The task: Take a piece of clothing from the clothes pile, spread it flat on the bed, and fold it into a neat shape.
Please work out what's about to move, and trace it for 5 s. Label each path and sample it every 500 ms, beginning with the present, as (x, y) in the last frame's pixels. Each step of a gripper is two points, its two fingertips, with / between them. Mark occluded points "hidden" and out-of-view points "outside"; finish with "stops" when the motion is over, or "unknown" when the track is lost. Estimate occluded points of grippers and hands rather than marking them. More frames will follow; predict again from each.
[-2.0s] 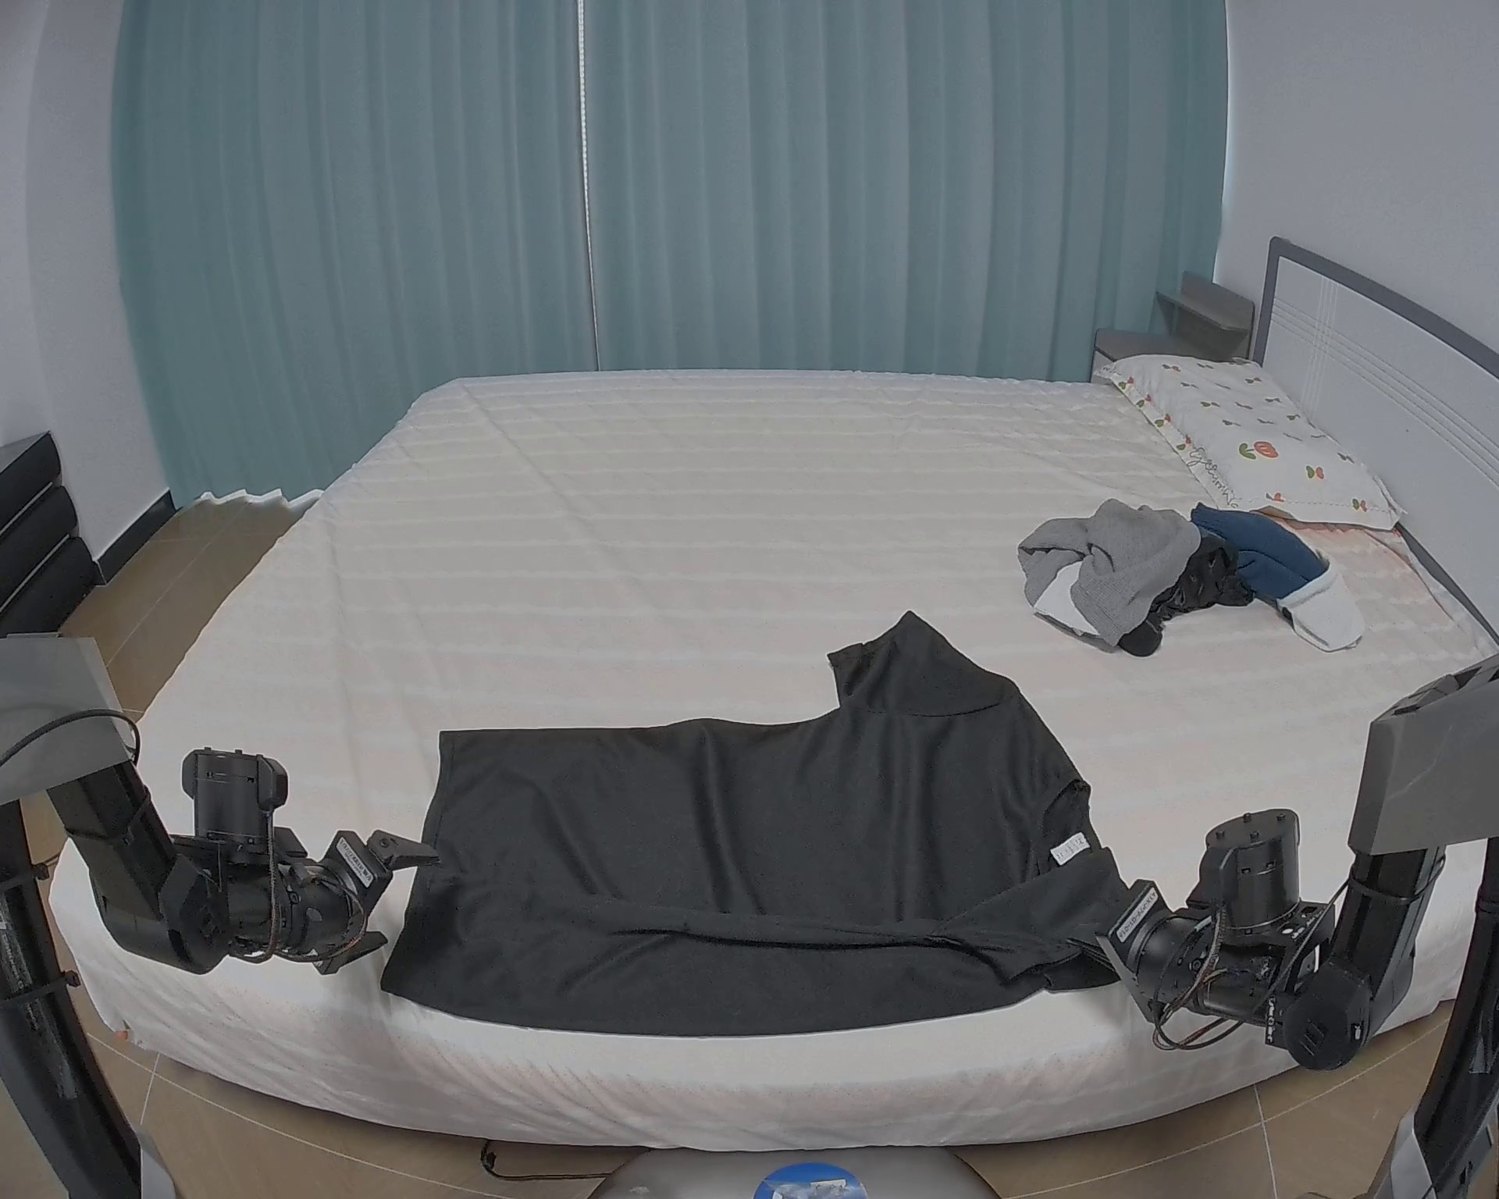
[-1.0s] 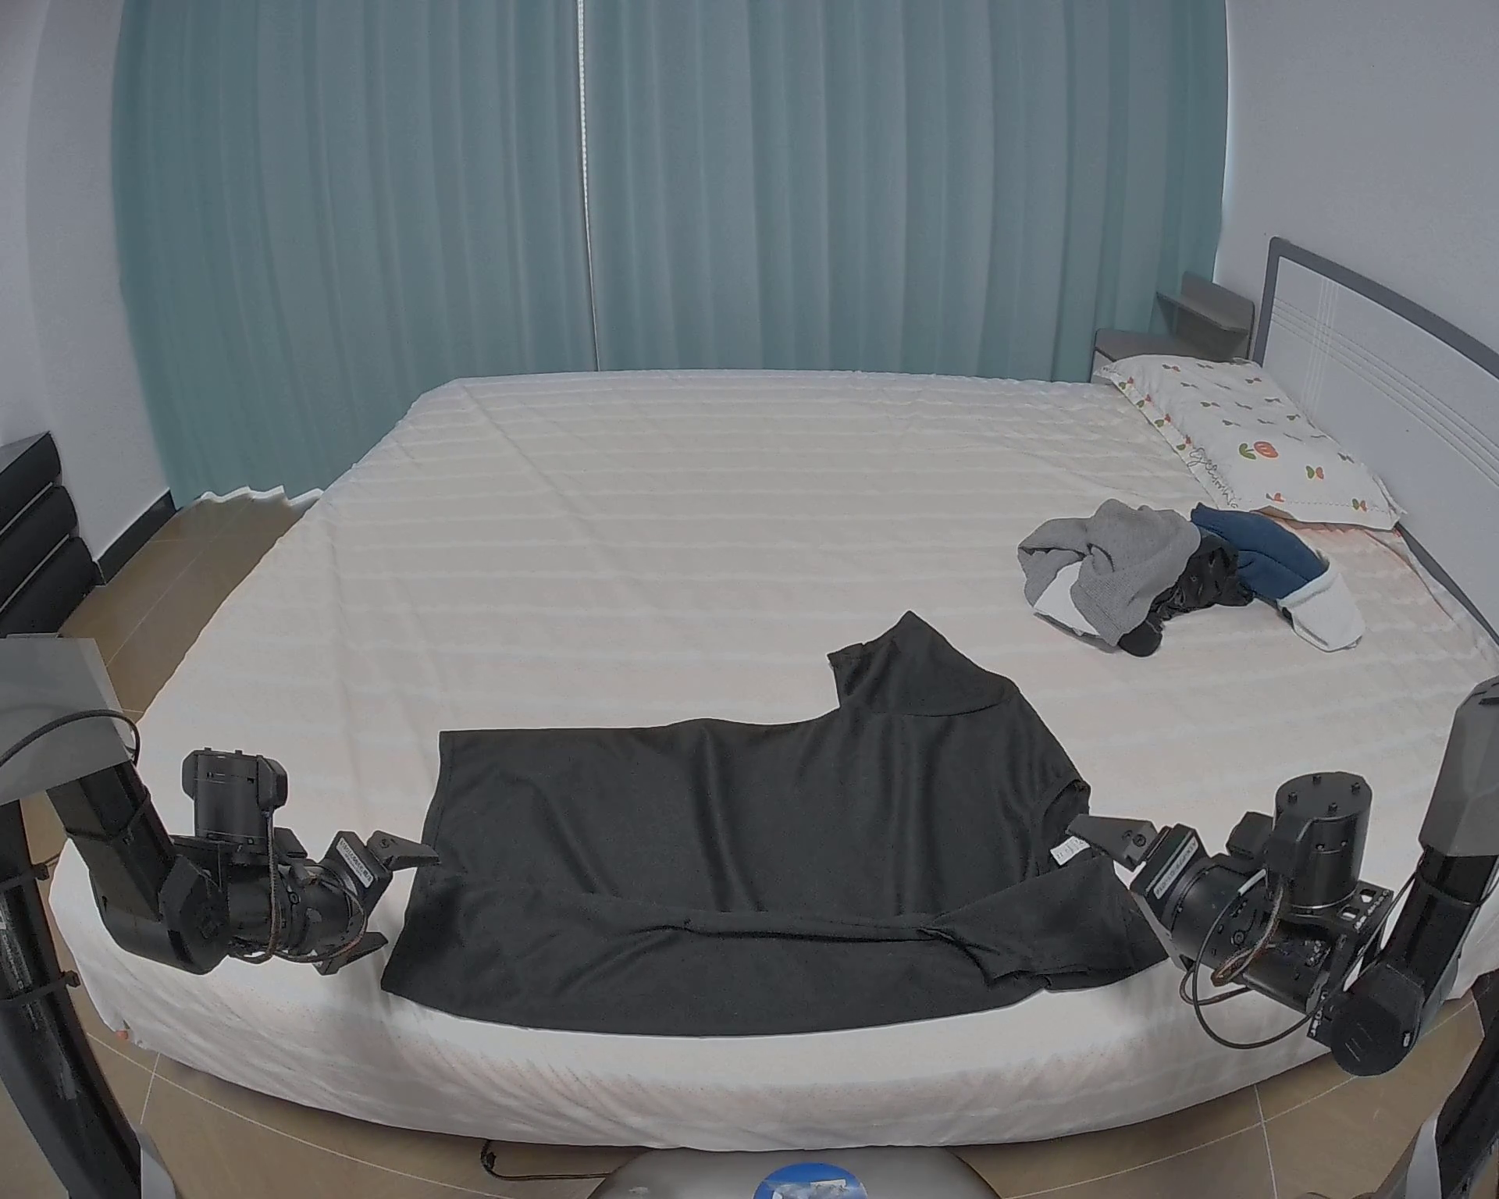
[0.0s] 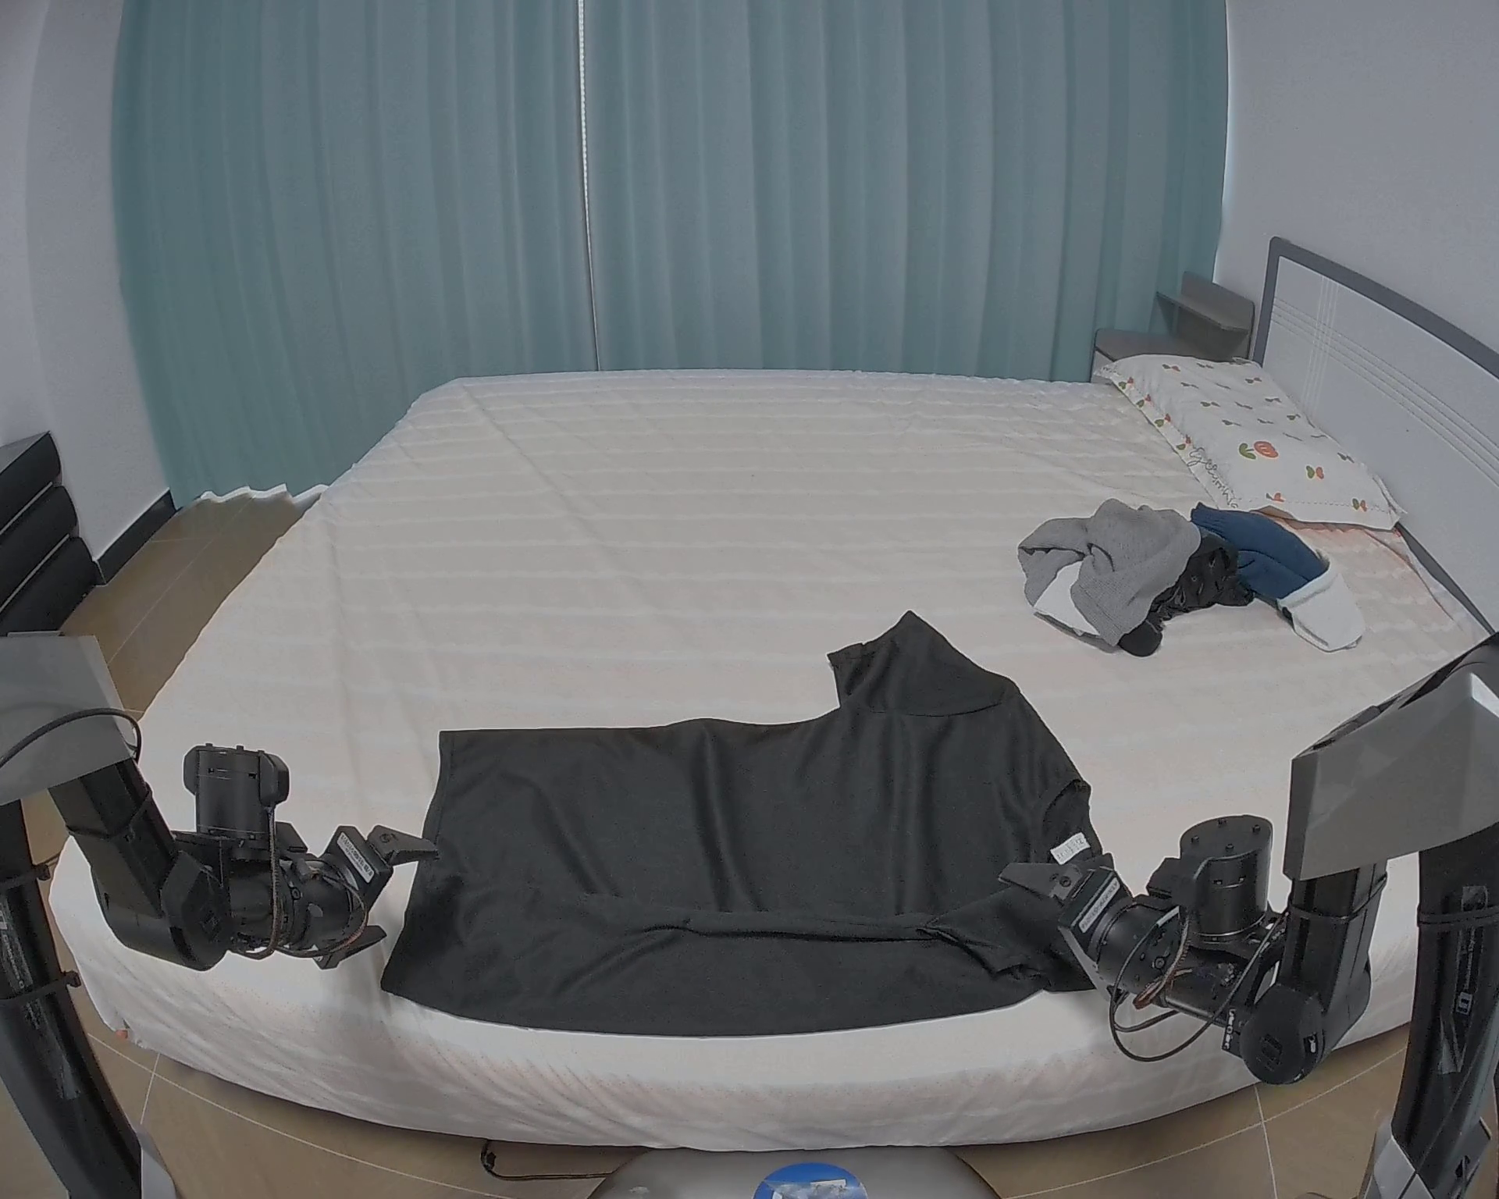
black T-shirt: (775, 857) (781, 859) (789, 860) (801, 863) (806, 873) (807, 887) (808, 901) stops
robot's left gripper: (382, 930)/(432, 852) (371, 919)/(419, 839) (374, 918)/(419, 833) (381, 911)/(426, 825) (387, 905)/(427, 815) (389, 879)/(429, 789) (393, 813)/(439, 727) (427, 784)/(478, 707) (446, 804)/(512, 746) (477, 771)/(488, 760) (461, 759)/(465, 755)
robot's right gripper: (1017, 856)/(1060, 930) (1072, 818)/(1095, 909) (1075, 818)/(1097, 909) (1077, 815)/(1099, 907) (1079, 814)/(1100, 906) (1080, 815)/(1101, 906) (1082, 813)/(1103, 904) (1079, 817)/(1101, 907) (1074, 828)/(1100, 916) (1071, 834)/(1098, 921) (1051, 809)/(1097, 875)

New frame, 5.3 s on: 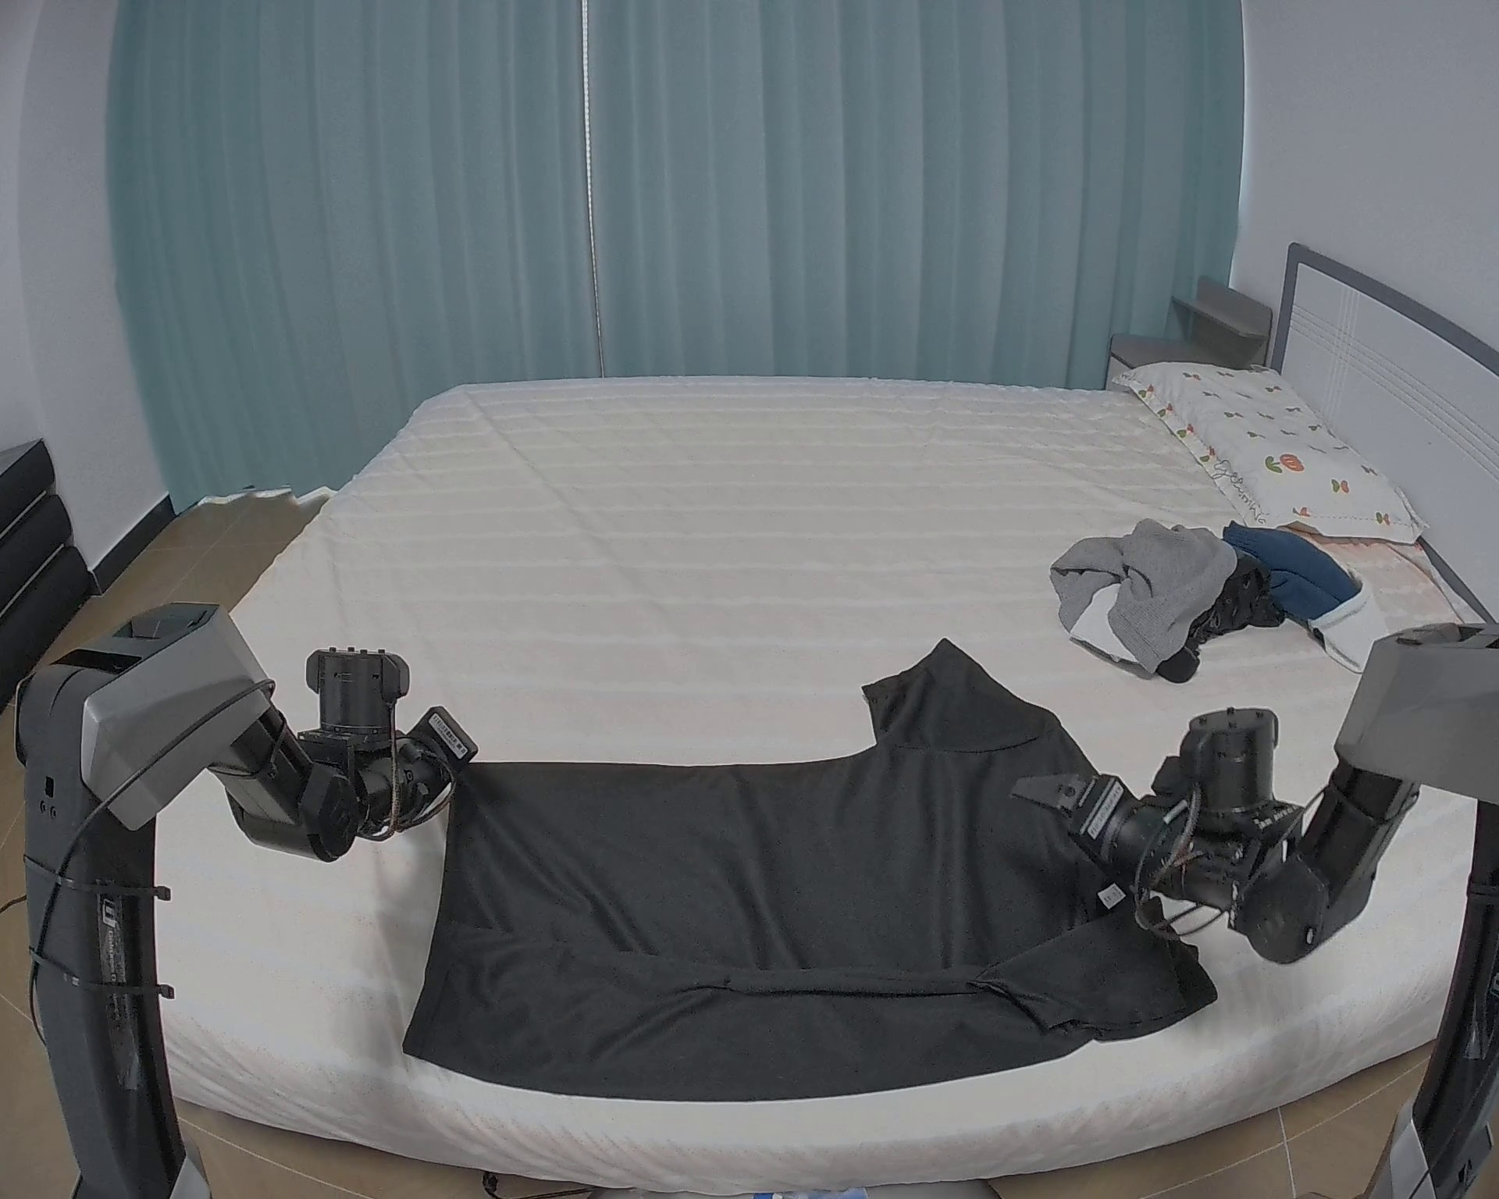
black T-shirt: (808, 906) (808, 906) (808, 906) (806, 903) (802, 899) (797, 890) (796, 884) (798, 896) (801, 918) (808, 951) (808, 953)
robot's left gripper: (456, 760)/(460, 756) (449, 769)/(453, 765) (447, 777)/(451, 773) (445, 775)/(449, 771) (436, 764)/(440, 760) (421, 742)/(425, 738) (431, 742)/(434, 738) (414, 744)/(418, 740) (411, 788)/(415, 785) (409, 881)/(414, 880) (379, 899)/(457, 887)
robot's right gripper: (1016, 763)/(1076, 824) (998, 680)/(1069, 718) (996, 673)/(1070, 700) (1023, 695)/(1055, 709) (1058, 693)/(1061, 695) (1091, 651)/(1094, 655) (1117, 646)/(1120, 650) (1122, 680)/(1125, 684) (1143, 749)/(1146, 752) (1151, 858)/(1154, 860) (1136, 866)/(1158, 878)

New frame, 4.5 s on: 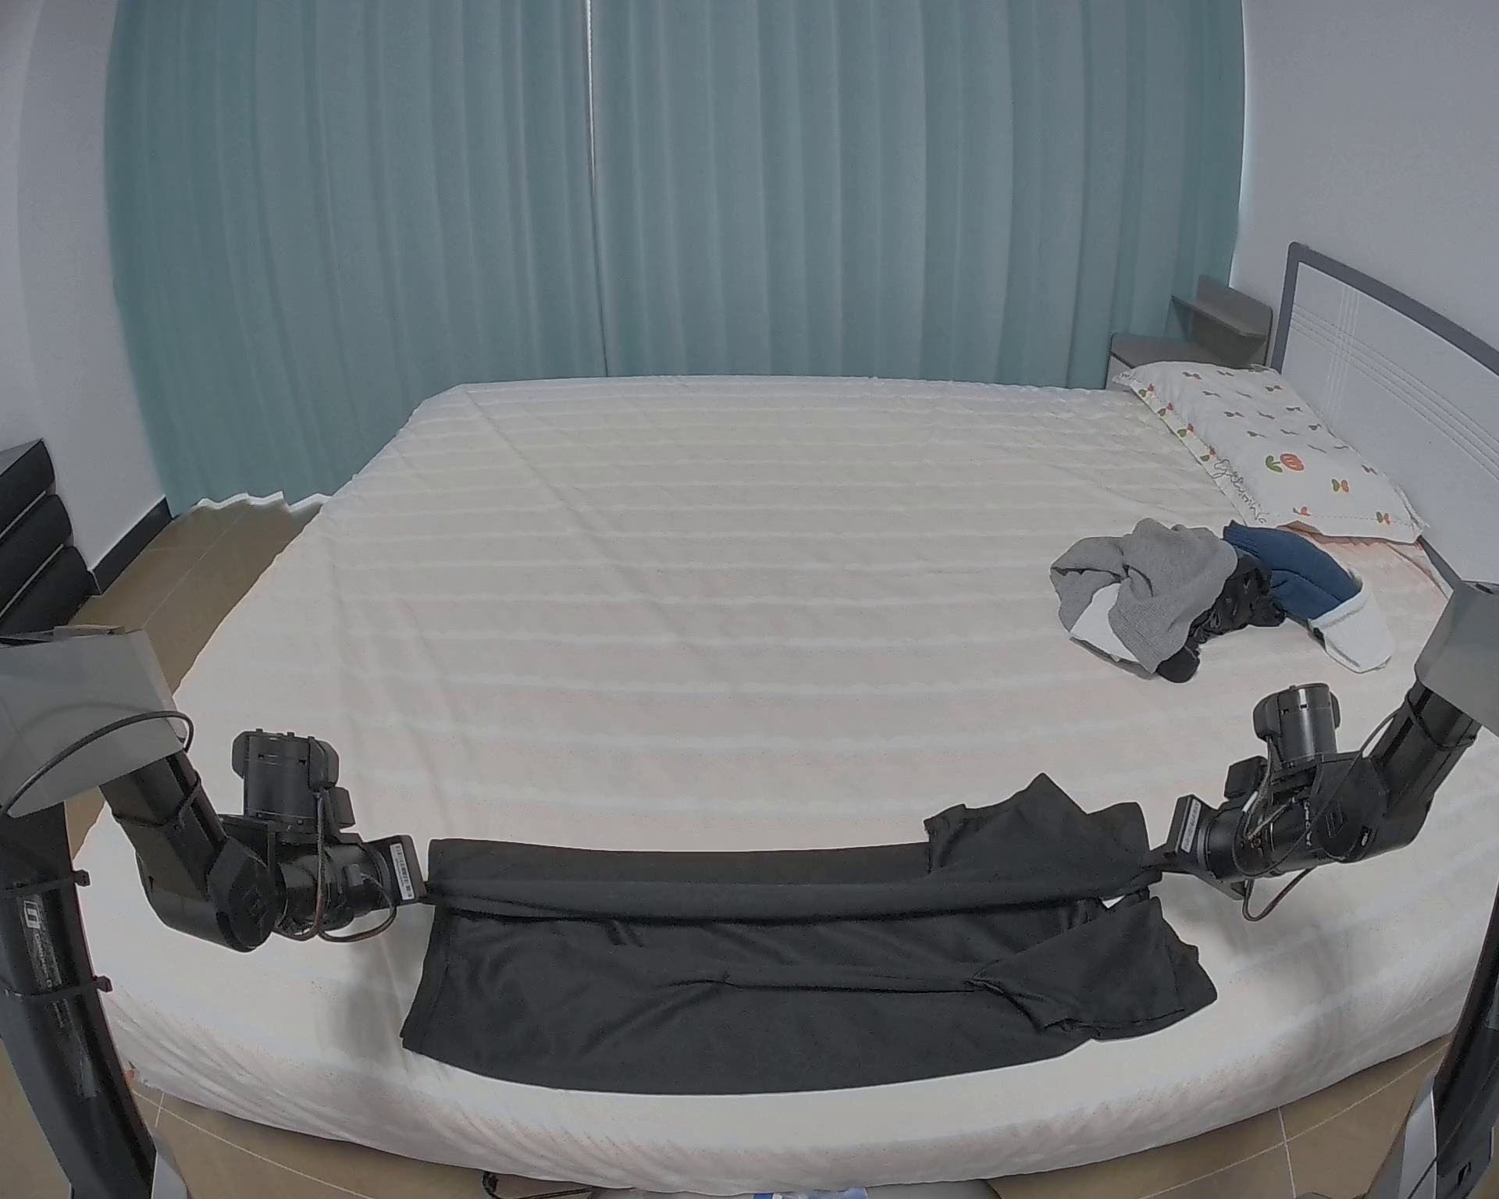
black T-shirt: (808, 951) (808, 953) (808, 953) (808, 953) (808, 953) (808, 953) (808, 952) (808, 949) (808, 947) (808, 930) (808, 902)
robot's left gripper: (409, 881)/(414, 880) (379, 899)/(457, 887) (365, 867)/(449, 834) (407, 854)/(481, 802) (453, 838)/(457, 835) (443, 837)/(447, 834) (436, 835)/(440, 832) (414, 837)/(448, 808) (389, 833)/(458, 773) (405, 881)/(481, 824) (423, 889)/(500, 833)
robot's right gripper: (1151, 858)/(1154, 860) (1136, 866)/(1158, 878) (1130, 775)/(1186, 840) (1125, 774)/(1169, 848) (1120, 784)/(1165, 857) (1119, 812)/(1133, 832) (1131, 791)/(1134, 795) (1125, 768)/(1154, 817) (1138, 756)/(1172, 834) (1143, 758)/(1176, 836) (1129, 747)/(1159, 831)

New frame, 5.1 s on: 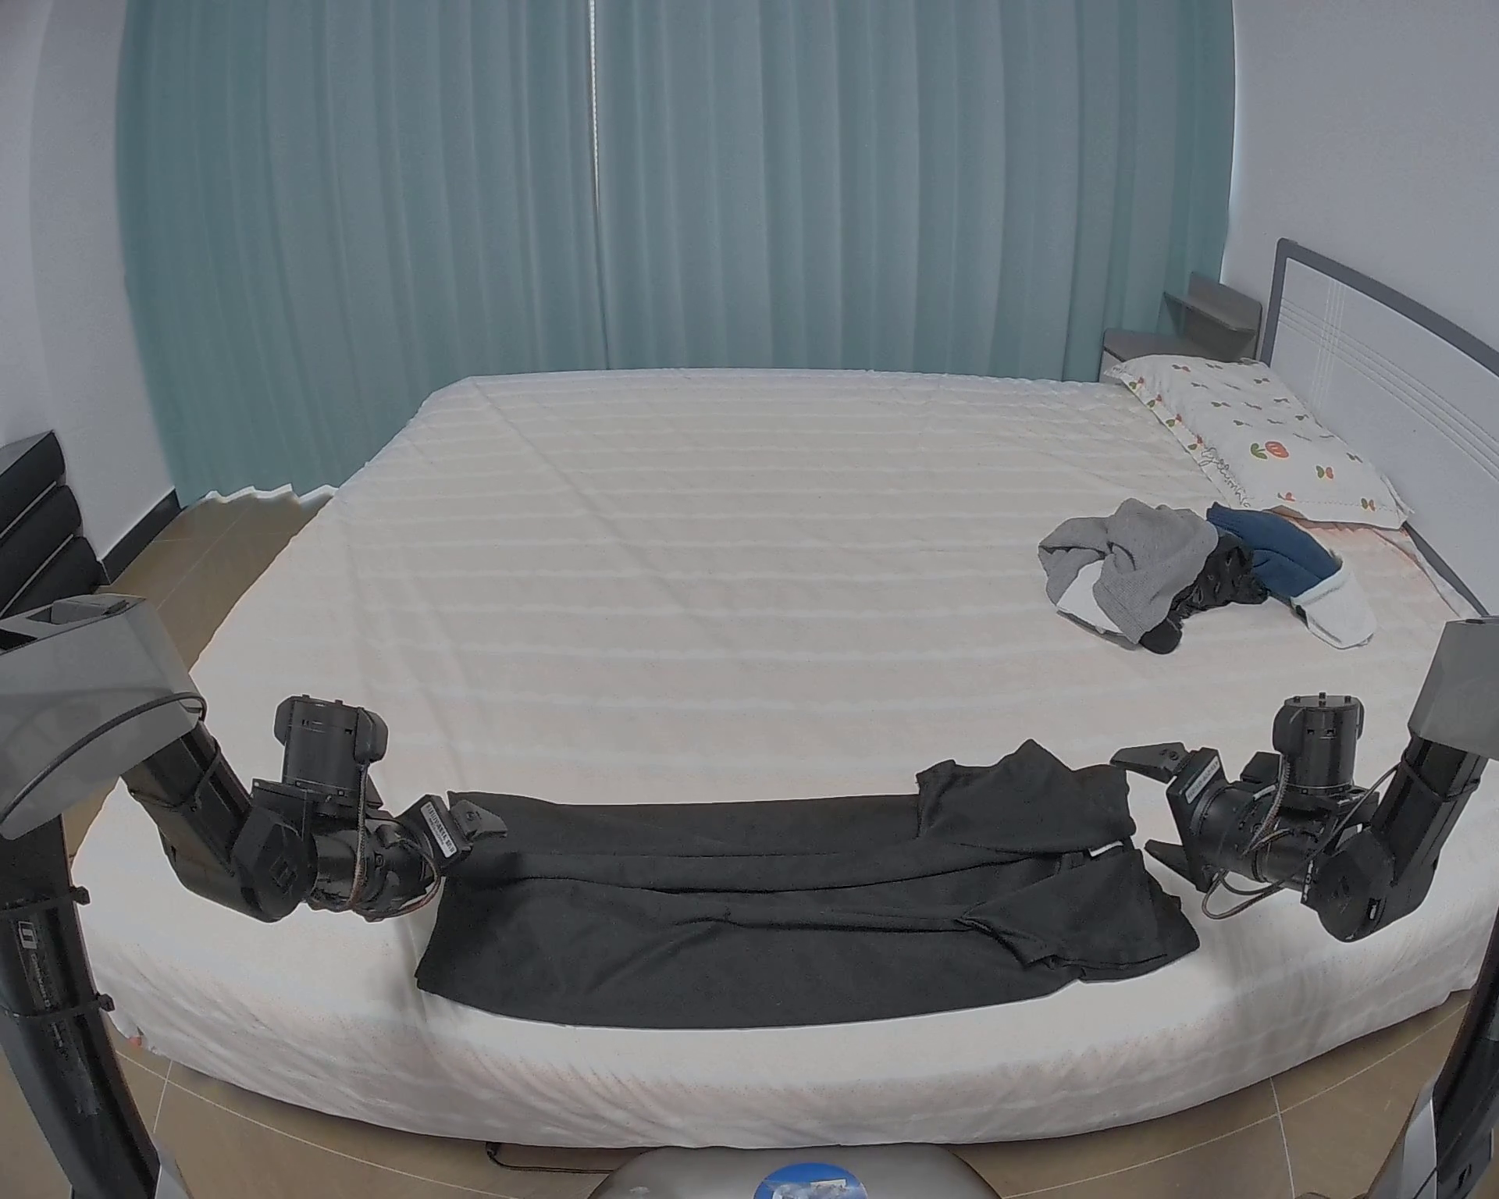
black T-shirt: (808, 897) (808, 897) (808, 895) (808, 895) (808, 895) (804, 889) (797, 868) (796, 860) (799, 881) (800, 895) (801, 907)
robot's left gripper: (424, 887)/(502, 831) (455, 856)/(460, 853) (442, 829)/(446, 826) (437, 821)/(441, 818) (436, 818)/(440, 815) (433, 792)/(436, 788) (427, 710)/(429, 705) (435, 719)/(438, 715) (429, 836)/(433, 833) (437, 875)/(442, 872) (432, 901)/(437, 899)
robot's right gripper: (1122, 750)/(1154, 834) (1082, 752)/(1120, 837) (1053, 754)/(1093, 840) (1049, 755)/(1090, 839) (1072, 795)/(1078, 808) (1084, 773)/(1086, 777) (1096, 671)/(1097, 676) (1094, 680)/(1095, 685) (1107, 792)/(1109, 796) (1108, 853)/(1111, 857) (1110, 857)/(1113, 861)

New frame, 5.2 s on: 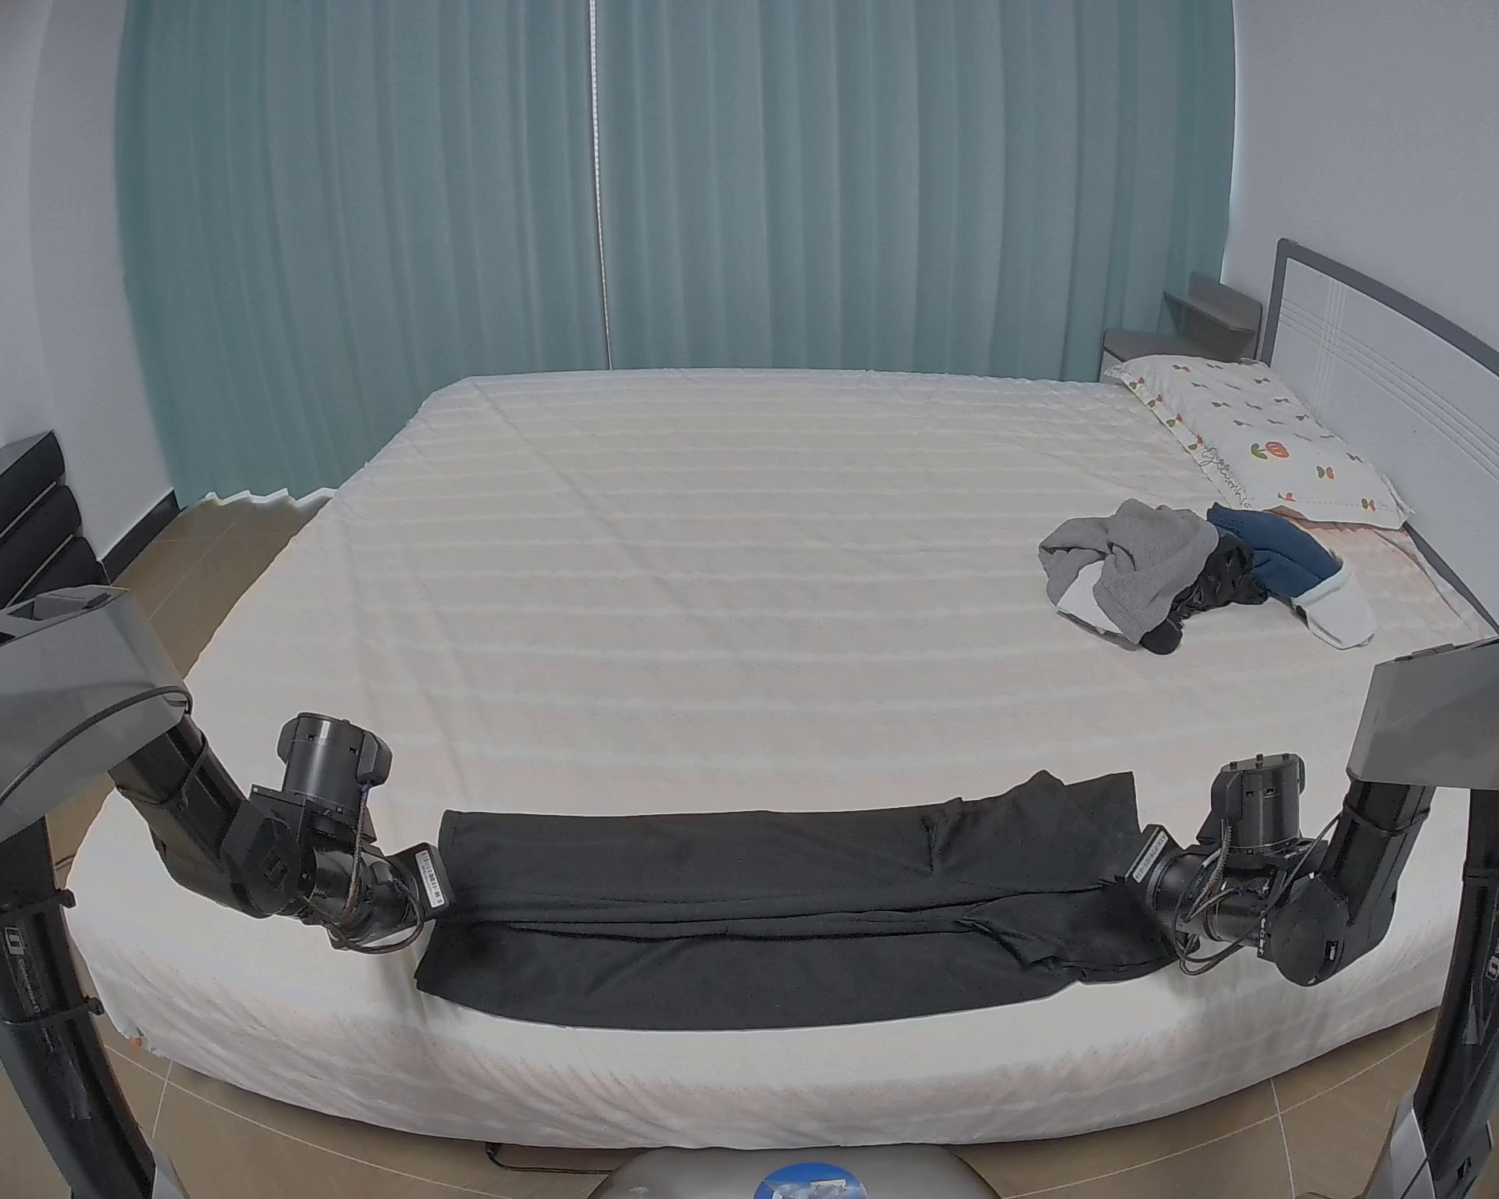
black T-shirt: (801, 909) (801, 909) (801, 909) (801, 909) (799, 909) (799, 909) (802, 903) (801, 904) (801, 904) (801, 881) (801, 873)
robot's left gripper: (430, 911)/(436, 909) (397, 912)/(477, 879) (399, 846)/(474, 785) (453, 822)/(466, 811) (429, 813)/(432, 810) (423, 817)/(426, 813) (425, 820)/(428, 817) (413, 837)/(443, 807) (380, 820)/(443, 749) (386, 870)/(456, 801) (413, 957)/(490, 897)
robot's right gripper: (1111, 865)/(1114, 869) (1091, 827)/(1139, 883) (1162, 752)/(1204, 825) (1162, 754)/(1198, 829) (1136, 746)/(1172, 823) (1109, 754)/(1137, 810) (1138, 758)/(1140, 762) (1130, 736)/(1150, 788) (1156, 721)/(1180, 810) (1157, 722)/(1181, 813) (1141, 744)/(1173, 833)

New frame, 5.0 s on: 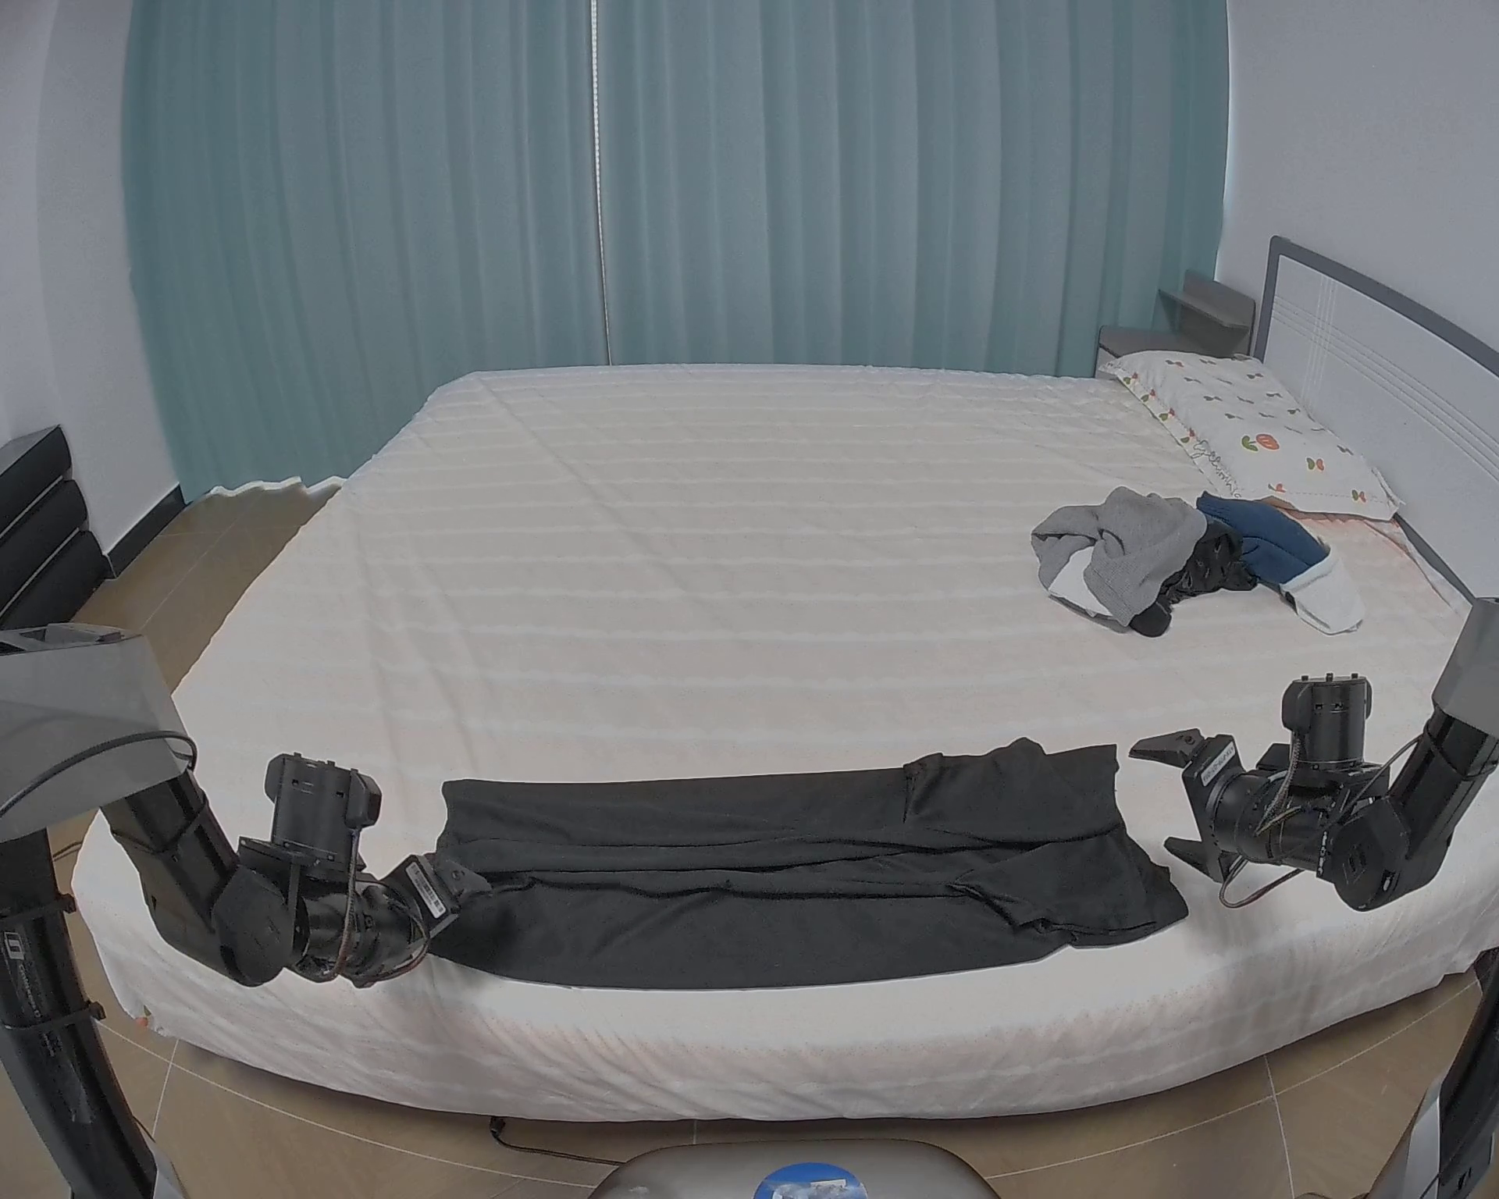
robot's left gripper: (413, 957)/(490, 897) (446, 954)/(458, 946) (430, 973)/(436, 970) (386, 983)/(460, 938) (384, 904)/(455, 840) (414, 851)/(485, 786) (427, 851)/(498, 792) (427, 882)/(507, 840) (451, 891)/(534, 854) (483, 869)/(489, 867) (478, 851)/(484, 849)
robot's right gripper: (1141, 744)/(1173, 833) (1135, 798)/(1181, 875) (1129, 811)/(1179, 885) (1124, 836)/(1177, 906) (1119, 846)/(1173, 914) (1113, 853)/(1167, 921) stops

